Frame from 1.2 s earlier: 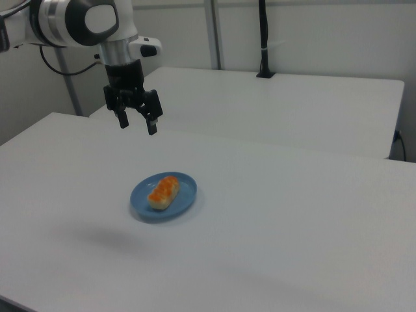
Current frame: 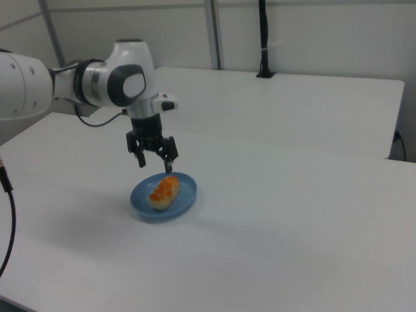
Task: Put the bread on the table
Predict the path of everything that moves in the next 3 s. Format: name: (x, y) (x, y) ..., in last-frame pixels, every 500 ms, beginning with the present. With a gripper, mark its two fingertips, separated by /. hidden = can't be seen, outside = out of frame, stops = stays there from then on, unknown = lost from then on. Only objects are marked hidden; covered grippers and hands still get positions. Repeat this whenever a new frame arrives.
orange-topped bread roll: (164, 192) (163, 193) (161, 193) (190, 183) (210, 185) (221, 196) (233, 207)
gripper: (168, 172)/(144, 167) (170, 193)/(146, 189) (166, 196)/(155, 195) (183, 175)/(175, 174) (235, 200)/(223, 199) (246, 206)/(223, 204) (203, 149)/(179, 144)

